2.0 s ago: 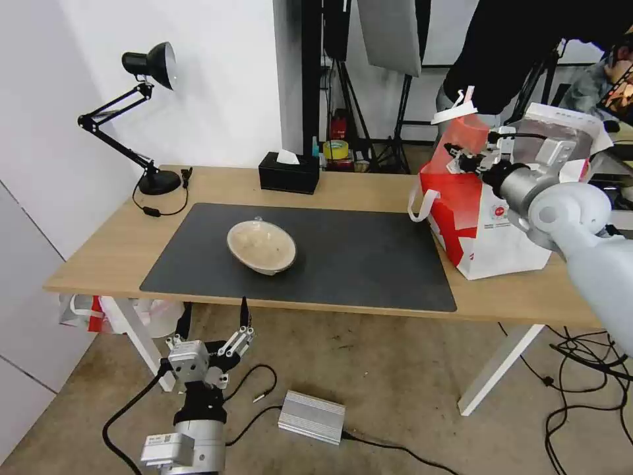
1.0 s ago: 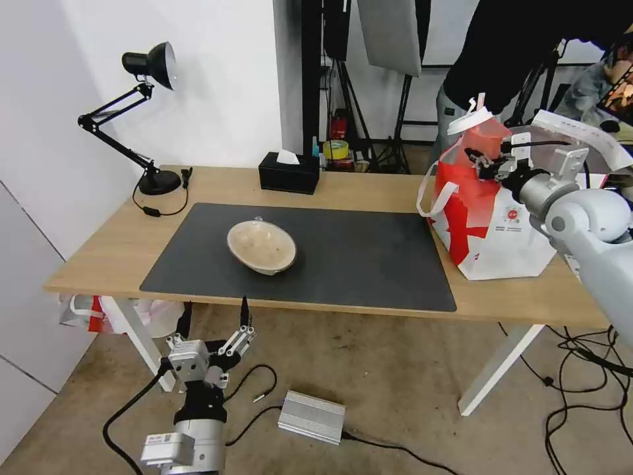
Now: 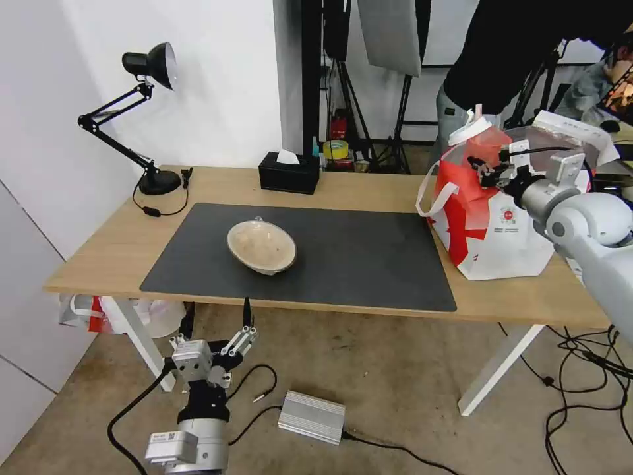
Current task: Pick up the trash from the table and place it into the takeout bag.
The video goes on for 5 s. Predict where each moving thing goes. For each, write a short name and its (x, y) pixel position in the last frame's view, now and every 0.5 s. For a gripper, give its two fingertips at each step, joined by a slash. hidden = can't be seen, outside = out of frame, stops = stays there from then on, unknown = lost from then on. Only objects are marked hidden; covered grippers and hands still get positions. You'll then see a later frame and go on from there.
plastic cup with white lid and straw: (490, 156) (485, 157) (479, 163) (478, 163) (481, 160) (480, 162) (480, 163) (479, 166) (476, 169) (469, 176) (467, 176)
red and white takeout bag: (512, 199) (511, 199) (507, 199) stops
robot's right gripper: (472, 158)/(471, 158) (467, 159)/(465, 159) (461, 165)/(460, 166) (459, 167)/(457, 167) (461, 165)/(460, 165) (458, 170)/(456, 170) (461, 168)/(459, 168) (459, 171)/(458, 171) (461, 170)/(456, 170) (476, 168)/(452, 167) (487, 167)/(449, 166)

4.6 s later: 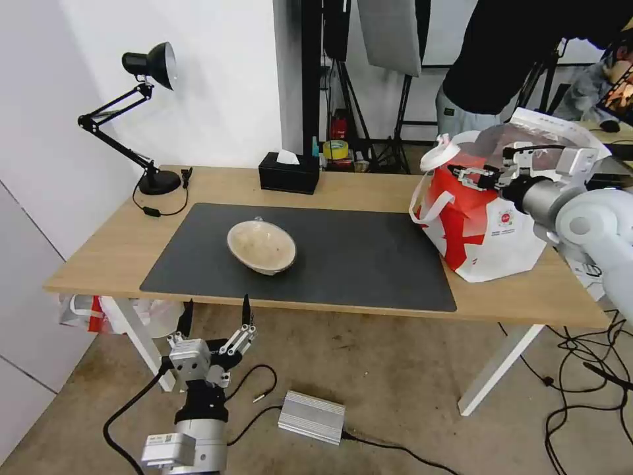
robot's right gripper: (480, 167)/(450, 167) (488, 166)/(450, 165) (517, 144)/(473, 148) (530, 134)/(483, 139) (543, 115)/(495, 118) (532, 115)/(484, 114) (529, 131)/(481, 127) (524, 151)/(471, 147) (496, 187)/(443, 186) (488, 225)/(434, 225) (483, 253)/(429, 253)

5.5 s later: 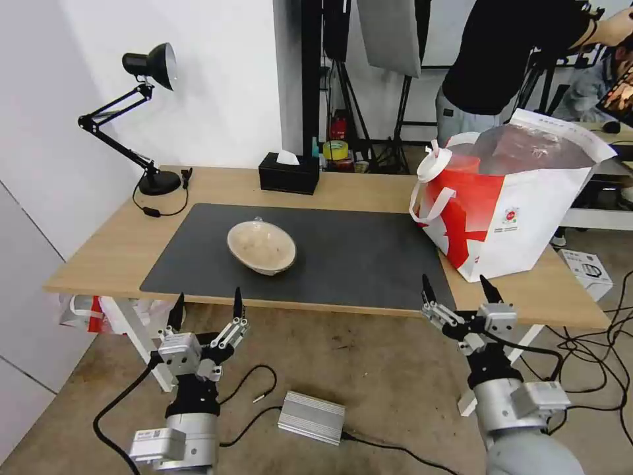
robot's left gripper: (181, 299)/(239, 291) (180, 299)/(237, 291) (178, 301)/(236, 292) (176, 302)/(234, 292) (170, 302)/(228, 292) (170, 303)/(228, 292) (169, 298)/(227, 288) (175, 285)/(221, 266) (192, 275)/(228, 252) (205, 277)/(236, 250) (208, 274)/(237, 247)
robot's right gripper: (481, 278)/(425, 278) (482, 301)/(426, 300) (484, 310)/(427, 307) (484, 321)/(427, 316) stops

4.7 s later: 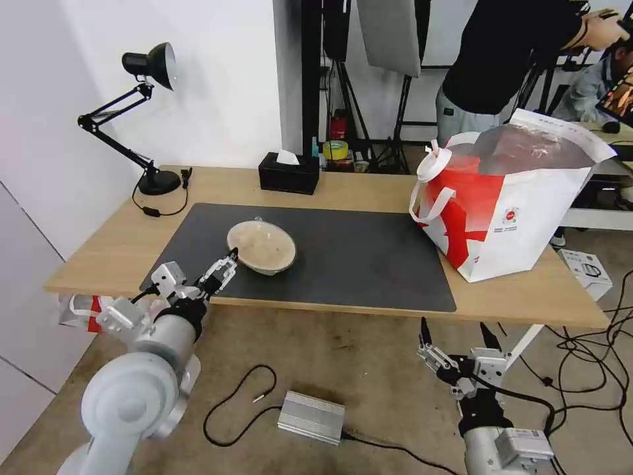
robot's left gripper: (206, 276)/(236, 249) (206, 274)/(236, 247) (207, 276)/(236, 249) (212, 279)/(241, 252) (217, 279)/(245, 253) (223, 276)/(250, 249) (233, 273)/(259, 247) (240, 268)/(267, 242) (242, 270)/(268, 243) stops

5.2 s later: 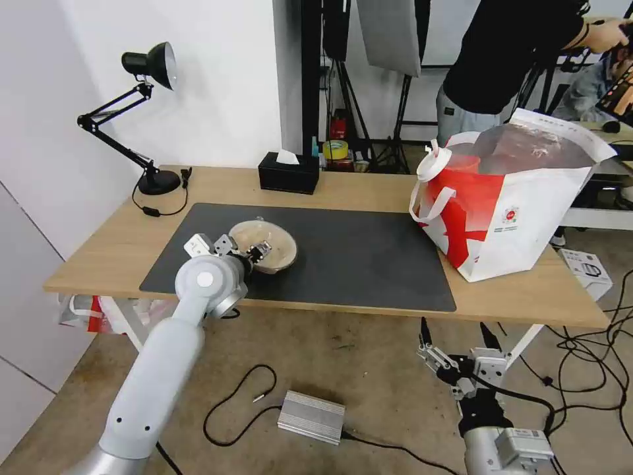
beige oval food container: (263, 245) (271, 243) (272, 246) (280, 227) (295, 203) (319, 183) (343, 171) (363, 167) (377, 167) (388, 160) (401, 150)
robot's left gripper: (248, 266)/(269, 246) (254, 258)/(260, 252) (255, 254)/(255, 254) (259, 239)/(259, 239) (277, 212)/(277, 212) (298, 190)/(298, 190) (324, 177)/(324, 177) (344, 174)/(344, 174) (357, 174)/(357, 174) (367, 166)/(367, 166) (379, 156)/(379, 156)

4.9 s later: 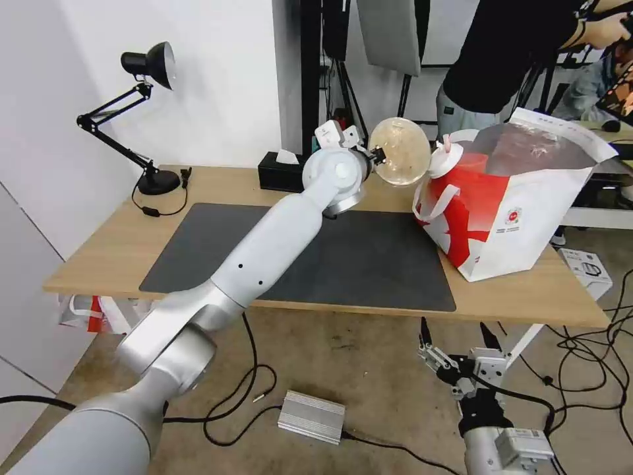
plastic cup with white lid and straw: (471, 179) (471, 179) (472, 179) (472, 180) (473, 181) (473, 182) (475, 184) (479, 189) (481, 194) (479, 196) (476, 198)
beige oval food container: (400, 151) (405, 144) (413, 133) (424, 123) (430, 120) (432, 122) (436, 124) (448, 125) (459, 127) stops
robot's left gripper: (378, 157)/(378, 157) (383, 149)/(383, 149) (390, 138)/(390, 138) (401, 128)/(401, 128) (407, 120)/(407, 120) (408, 123)/(408, 122) (411, 128)/(411, 128) (422, 127)/(422, 127) (434, 127)/(435, 127) stops

